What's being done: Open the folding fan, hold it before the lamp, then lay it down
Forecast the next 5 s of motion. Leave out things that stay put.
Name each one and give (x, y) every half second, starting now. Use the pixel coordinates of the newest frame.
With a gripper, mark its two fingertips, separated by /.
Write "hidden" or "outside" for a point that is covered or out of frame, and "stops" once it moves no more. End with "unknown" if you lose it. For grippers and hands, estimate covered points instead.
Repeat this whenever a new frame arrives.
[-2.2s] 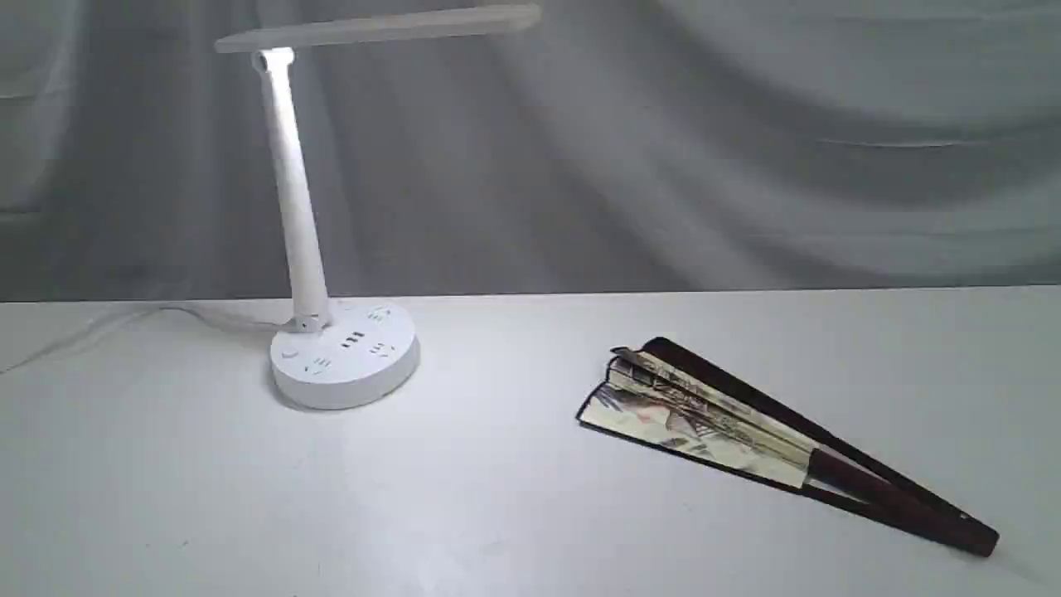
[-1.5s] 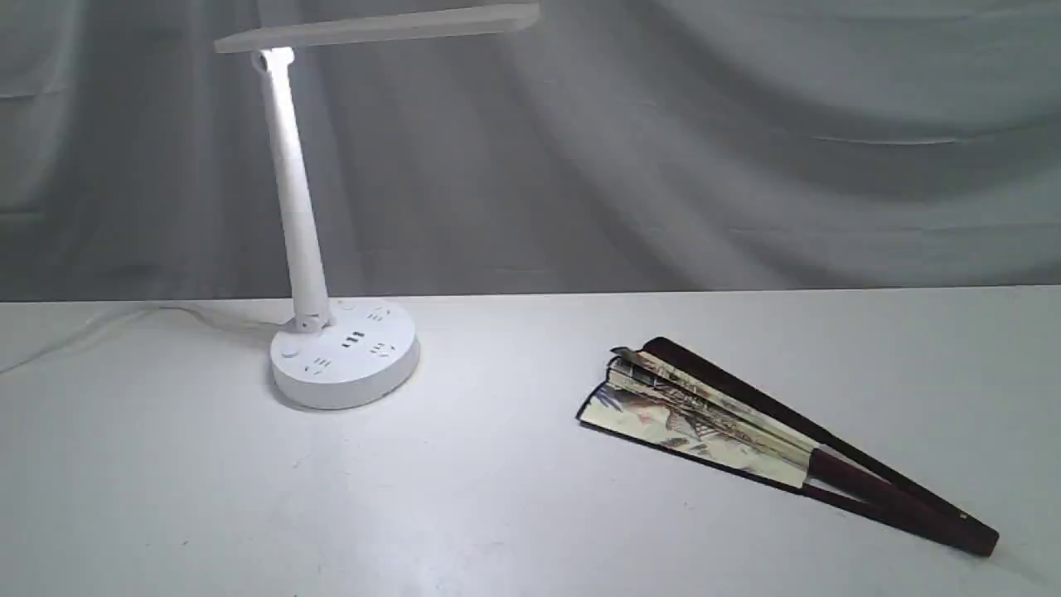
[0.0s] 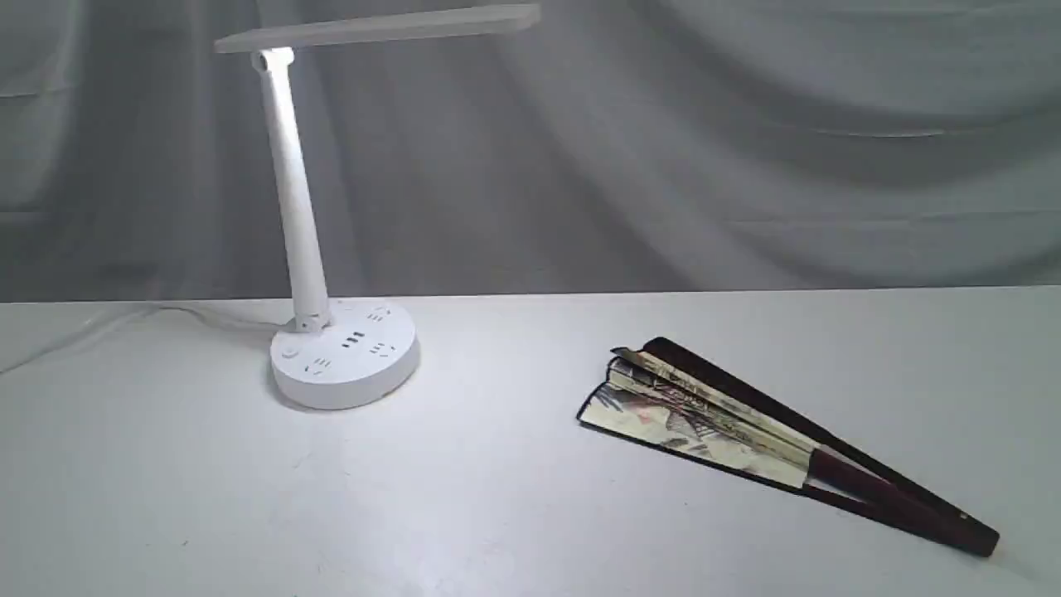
painted folding fan: (756, 436) (756, 436) (756, 436) (756, 436) (756, 436) (756, 436) (756, 436) (756, 436) (756, 438) (753, 443) (732, 453)
robot's left gripper: outside outside outside outside (1, 348)/(1, 348) (120, 425)/(120, 425) (178, 438)/(178, 439) stops
robot's right gripper: outside outside outside outside (1057, 356)/outside (918, 358)/(957, 352) (832, 384)/(860, 374) (757, 434)/(780, 418) (748, 433)/(770, 415) (737, 445)/(762, 431) (727, 457)/(755, 450)

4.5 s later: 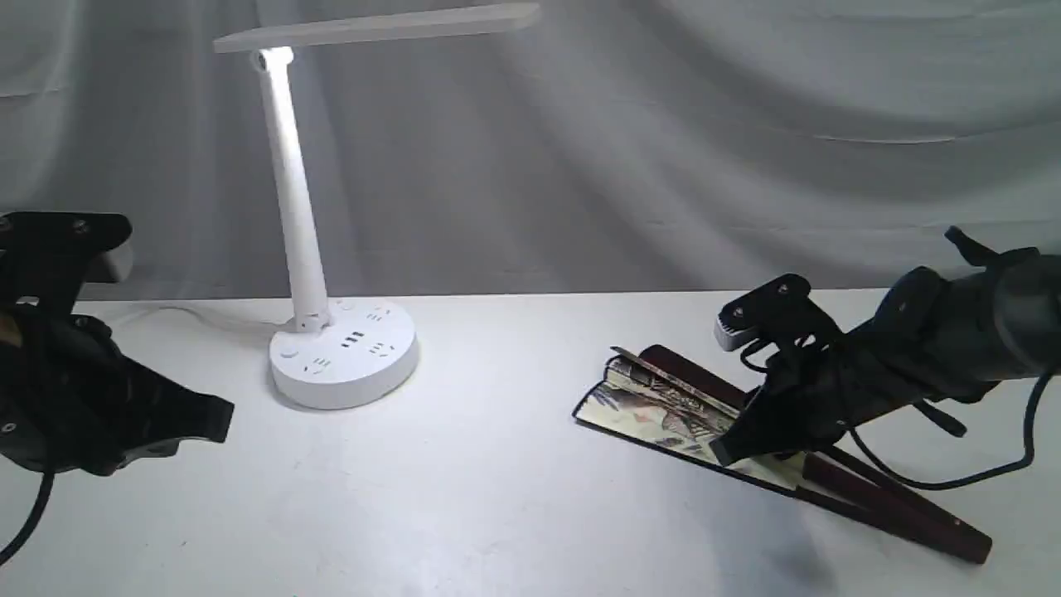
painted folding fan: (754, 443) (734, 452) (713, 462) (679, 463) (661, 463) (661, 463) (661, 463) (661, 463) (661, 463) (652, 462) (644, 455)
robot's right gripper: (738, 442)/(762, 427) (727, 456)/(756, 449) (713, 454)/(744, 458) (674, 458)/(704, 463) (656, 435)/(687, 439) (682, 412)/(713, 417) (697, 474)/(724, 491) (676, 460)/(715, 487) (689, 465)/(732, 488) (663, 470)/(700, 499) (667, 487)/(674, 493)

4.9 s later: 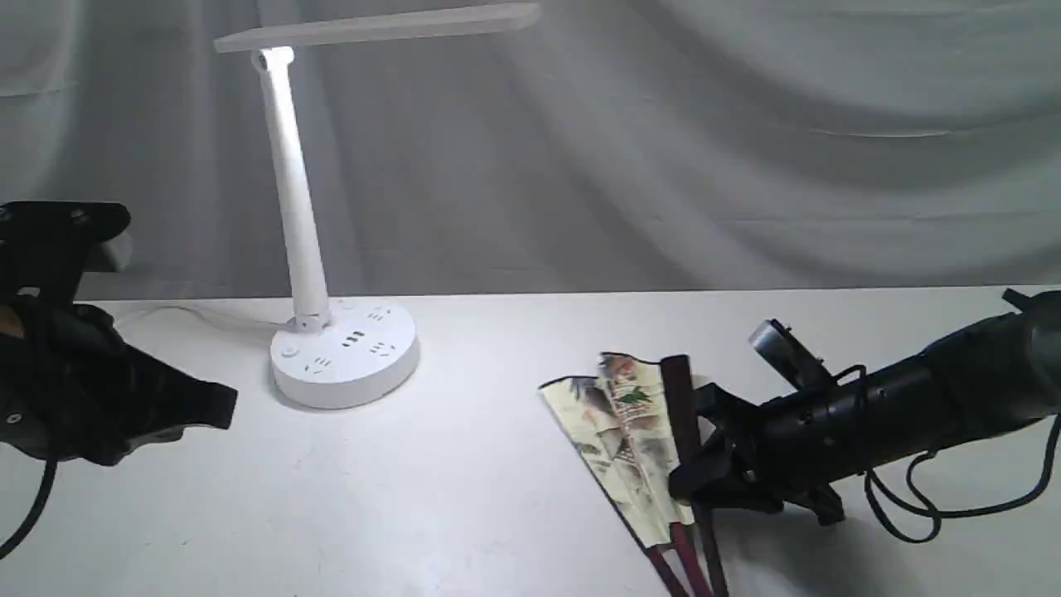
painted folding fan: (643, 461) (650, 419) (656, 377) (659, 343) (648, 342) (642, 337) (642, 333) (642, 332) (642, 332) (640, 330) (654, 320)
robot's left gripper: (184, 423)/(184, 423) (197, 340)/(197, 340) (202, 310)/(202, 310) (320, 369)/(320, 369) (376, 307)/(376, 307) (401, 388)/(401, 388) (432, 445)/(455, 418) (506, 425)/(518, 376) (540, 418)/(541, 368) (531, 384)/(530, 377) (562, 341)/(562, 339)
robot's right gripper: (669, 489)/(678, 496) (645, 400)/(648, 404) (731, 298)/(734, 303) (740, 294)/(743, 299) (729, 300)/(730, 306) (729, 299)/(730, 305) (729, 290)/(730, 296) (729, 289)/(730, 295) (729, 289)/(730, 296) (729, 296)/(731, 302) (703, 309)/(705, 315)

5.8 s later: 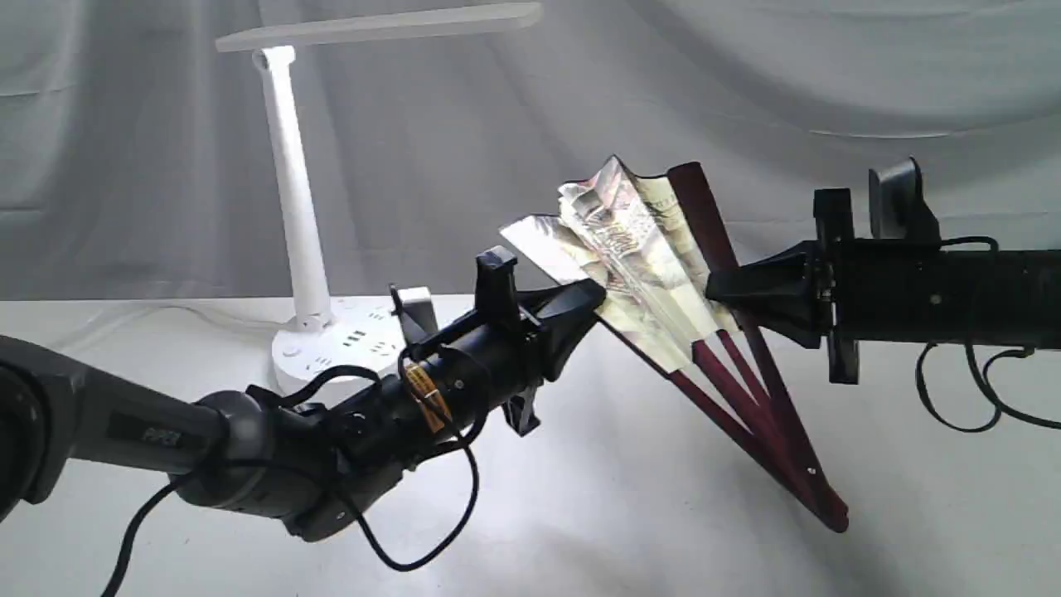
painted folding fan: (676, 305) (748, 289) (786, 284) (788, 279) (796, 287) (804, 304) (797, 309) (778, 308) (743, 299) (707, 282) (661, 254)
robot's left gripper: (607, 297)/(607, 294) (675, 264)/(675, 261) (682, 273)/(682, 271) (607, 322)/(607, 320) (595, 340)/(594, 338) (604, 346)/(603, 344) (603, 348)/(603, 346) (563, 364)/(563, 362) (529, 360)/(528, 358) (491, 340)/(491, 338) (451, 316)/(451, 313)
robot's right gripper: (708, 289)/(710, 295) (795, 271)/(795, 277) (863, 269)/(864, 275) (954, 272)/(955, 280) (1049, 301)/(1049, 310) outside outside (1023, 332)/(1022, 341) (994, 325)/(994, 334) (950, 302)/(949, 312) (908, 289)/(907, 299)

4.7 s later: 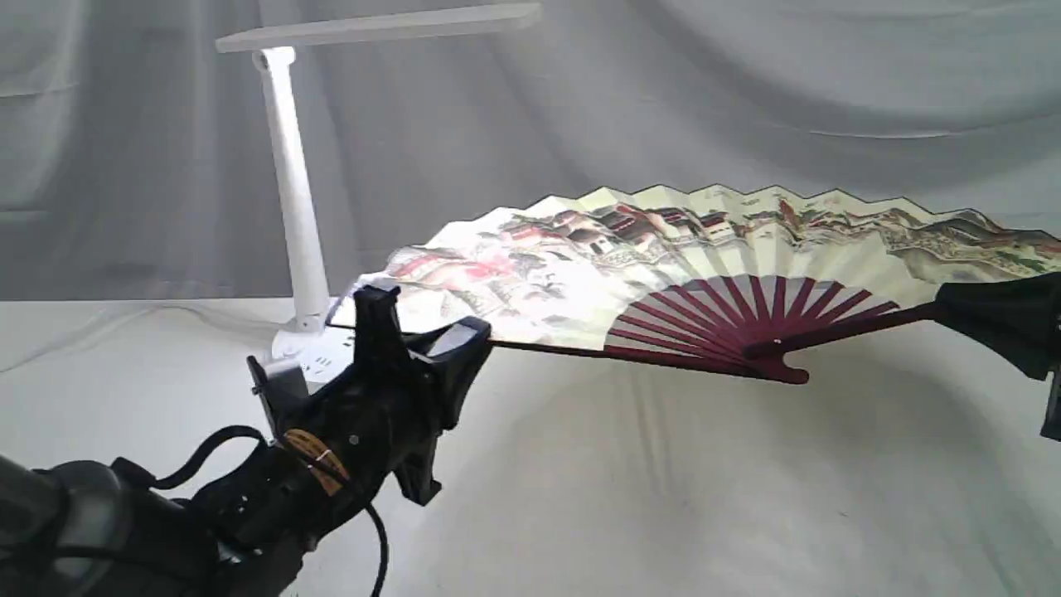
painted folding fan: (691, 274) (642, 240) (565, 199) (519, 164) (524, 139) (522, 120) stops
robot's left gripper: (478, 328)/(477, 326) (421, 290)/(420, 288) (317, 264)/(316, 261) (264, 234)/(263, 230) (261, 223)/(258, 219) (250, 203)/(247, 199) stops
robot's right gripper: (944, 301)/(943, 311) (875, 269)/(874, 278) (783, 266)/(782, 275) (768, 195)/(767, 204) (781, 143)/(780, 154) stops

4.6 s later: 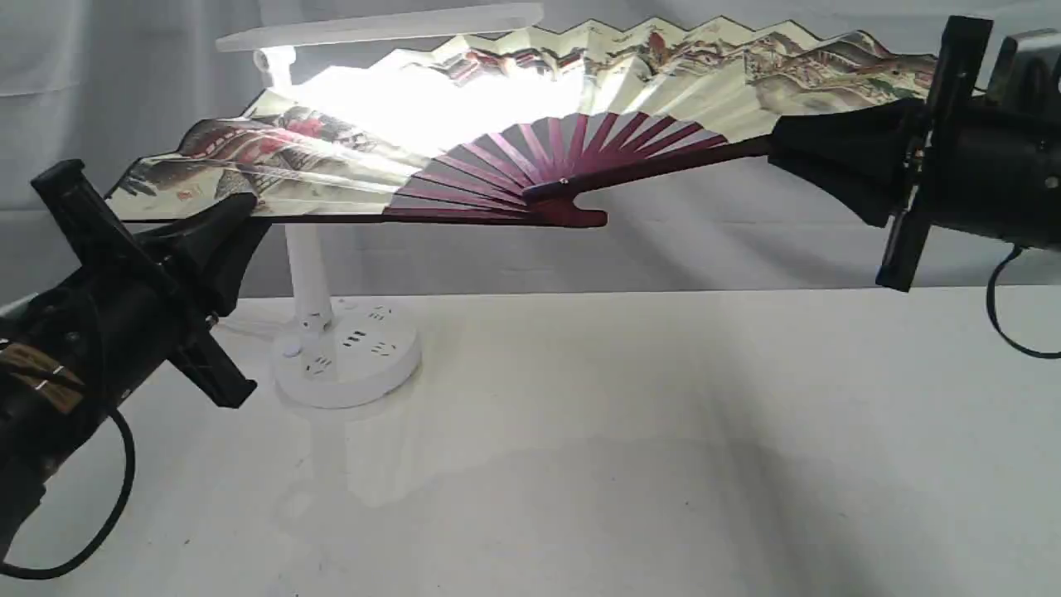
painted folding fan: (522, 123) (522, 123) (520, 122) (522, 131) (546, 179) (587, 237) (654, 313) (710, 379) (725, 404) (739, 418) (739, 420)
robot's left gripper: (250, 204)/(246, 200) (249, 204)/(245, 199) (247, 204)/(244, 199) (244, 202)/(240, 197) (269, 248)/(266, 243) (347, 298)/(346, 292) (460, 378)/(458, 373) (491, 415)/(491, 411) (472, 412)/(464, 375) (487, 422)/(482, 379) (487, 417)/(494, 374)
robot's right gripper: (781, 136)/(779, 147) (781, 136)/(779, 147) (781, 137)/(780, 148) (780, 138)/(779, 149) (779, 199)/(779, 209) (858, 284)/(858, 294) (945, 372)/(945, 383) (934, 443)/(935, 453) (946, 447)/(953, 500) (944, 445)/(954, 507) (996, 463)/(1036, 525)

